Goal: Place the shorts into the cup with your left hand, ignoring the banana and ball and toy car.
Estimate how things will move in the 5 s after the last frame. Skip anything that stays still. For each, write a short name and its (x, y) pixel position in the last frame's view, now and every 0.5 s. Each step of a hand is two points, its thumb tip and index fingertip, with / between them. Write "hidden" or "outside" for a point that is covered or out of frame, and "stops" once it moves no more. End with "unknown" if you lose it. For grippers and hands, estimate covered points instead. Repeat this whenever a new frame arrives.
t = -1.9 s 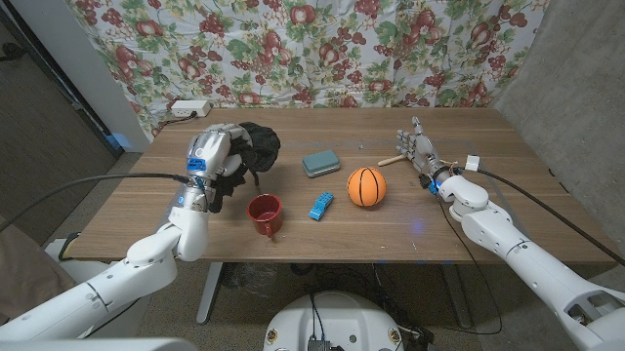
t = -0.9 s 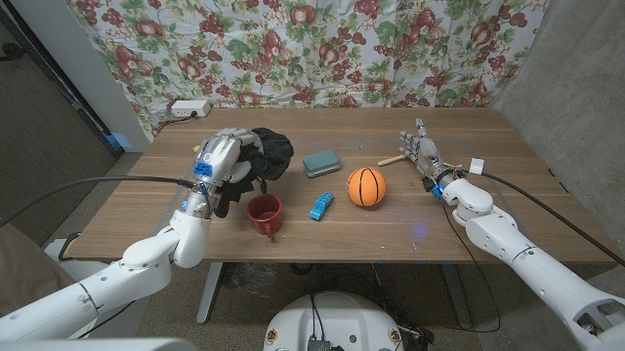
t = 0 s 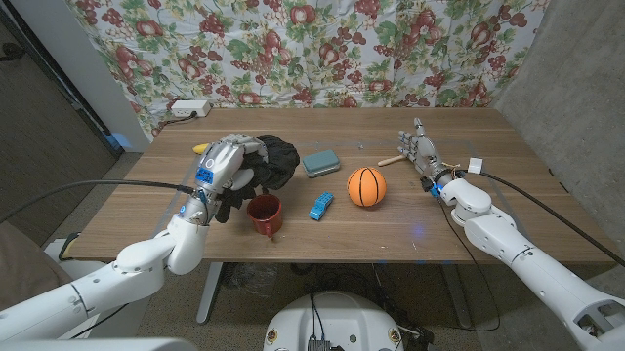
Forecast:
black shorts: (259, 172) (262, 174) (267, 176) (267, 180) (268, 184) (269, 187) (270, 191) (271, 194) (272, 198) (273, 201) (274, 204)
left: (252, 171)/(267, 161) (255, 174)/(270, 165) (259, 175)/(274, 169) (259, 179)/(275, 172) (260, 182)/(275, 175) (260, 184)/(275, 178) (261, 188)/(277, 182) (262, 192)/(278, 186) (263, 196)/(280, 190) (265, 199)/(281, 194) (268, 202)/(283, 198)

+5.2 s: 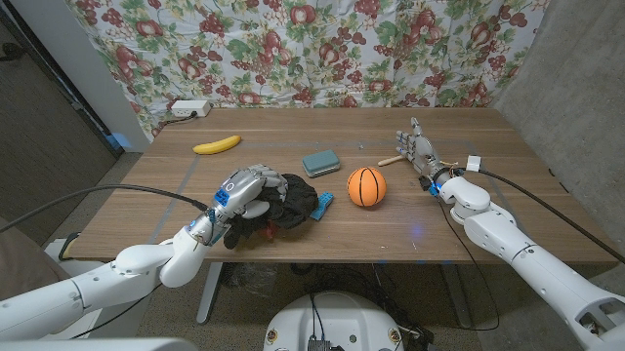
left: (269, 204)/(284, 200) (270, 206)/(285, 203) (270, 209)/(286, 207) (271, 213)/(287, 207) (274, 215)/(290, 203) (279, 213)/(291, 194) (281, 209)/(291, 187) (279, 204)/(288, 183) (276, 200)/(286, 180) (275, 195)/(284, 176) (279, 190)/(286, 175)

